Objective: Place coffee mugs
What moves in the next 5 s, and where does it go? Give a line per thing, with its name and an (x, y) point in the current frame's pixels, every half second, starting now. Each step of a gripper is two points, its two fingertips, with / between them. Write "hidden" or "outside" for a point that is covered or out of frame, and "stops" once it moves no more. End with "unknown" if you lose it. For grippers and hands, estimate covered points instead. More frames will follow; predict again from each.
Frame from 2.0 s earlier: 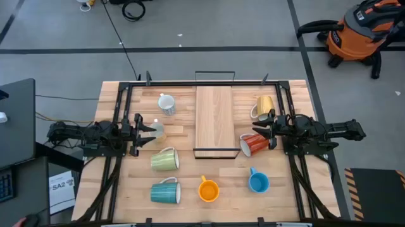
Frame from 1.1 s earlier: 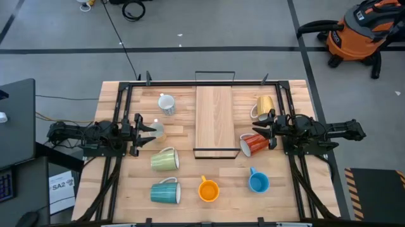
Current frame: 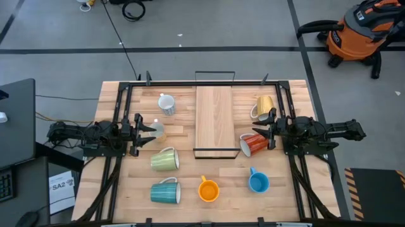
robot's right gripper: (252, 128)/(252, 123) (253, 126)/(253, 122) (270, 112)/(270, 107) (274, 94)/(275, 90) (258, 91)/(264, 82) (253, 108)/(258, 97) (261, 120)/(263, 109) (265, 120)/(267, 110) (267, 121)/(269, 111) (265, 117)/(268, 108) (266, 114)/(268, 108)

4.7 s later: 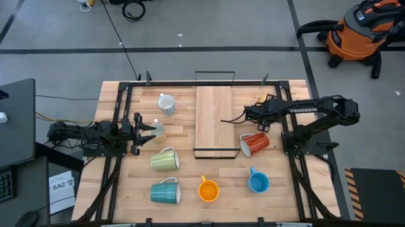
yellow mug with white handle: (265, 108) (265, 107) (265, 107) (260, 107) (255, 107) (246, 99) (228, 89) (214, 85) (210, 85) stops
robot's right gripper: (265, 116)/(268, 107) (266, 113)/(267, 108) (266, 110)/(267, 107) (265, 105)/(265, 104) (257, 105)/(257, 105) (251, 95)/(251, 95) (234, 79)/(235, 78) (214, 76)/(214, 76) (214, 79)/(214, 79) (213, 79)/(213, 79) (213, 83)/(213, 82)

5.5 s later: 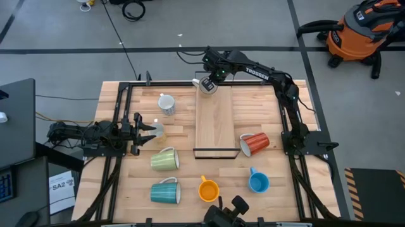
robot's right gripper: (214, 82)/(214, 81) (213, 82)/(214, 81) (213, 81)/(214, 80) (208, 77)/(209, 76) (207, 78)/(208, 77) (203, 78)/(207, 75) (200, 79)/(203, 77) (217, 98)/(220, 94) (224, 118)/(228, 113) (250, 141)/(255, 137) (253, 147)/(258, 143)

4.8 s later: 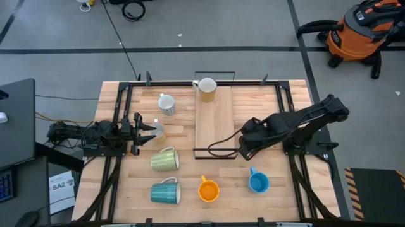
red mug with white handle: (254, 144) (254, 144) (254, 144) (254, 144) (250, 135) (249, 131) stops
robot's right gripper: (251, 147)/(255, 143) (258, 148)/(262, 144) (260, 151)/(263, 147) (260, 151)/(263, 147) (257, 135)/(261, 131) (258, 129)/(262, 126) (240, 139)/(244, 135) (237, 134)/(241, 129) (241, 131)/(245, 127) (246, 137)/(249, 132) (247, 139)/(250, 134)

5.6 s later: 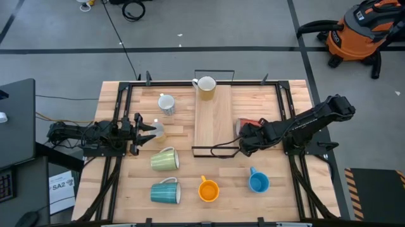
robot's right gripper: (247, 138)/(250, 134) (246, 131)/(250, 126) (237, 116)/(240, 112) (231, 121)/(233, 117) (240, 124)/(242, 120) (244, 119)/(247, 115) (242, 113)/(244, 109) (238, 104)/(238, 100) (237, 111)/(237, 107) (242, 117)/(241, 113) (248, 117)/(247, 114)

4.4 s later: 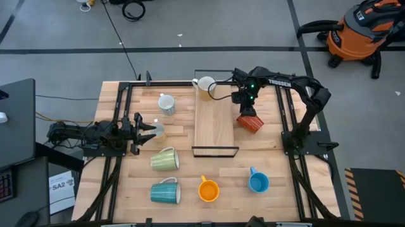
red mug with white handle: (250, 122) (254, 122) (256, 124) (265, 125) (271, 125) (267, 120) (252, 112) (240, 100) (233, 94) (227, 90) (227, 90)
robot's right gripper: (241, 117)/(240, 114) (246, 117)/(245, 113) (251, 119)/(251, 115) (257, 125)/(257, 123) (260, 126)/(260, 126) (258, 123)/(258, 123) (247, 114)/(247, 114) (237, 102)/(237, 102) (227, 95)/(227, 95) (225, 92)/(225, 91) (226, 91)/(225, 90)

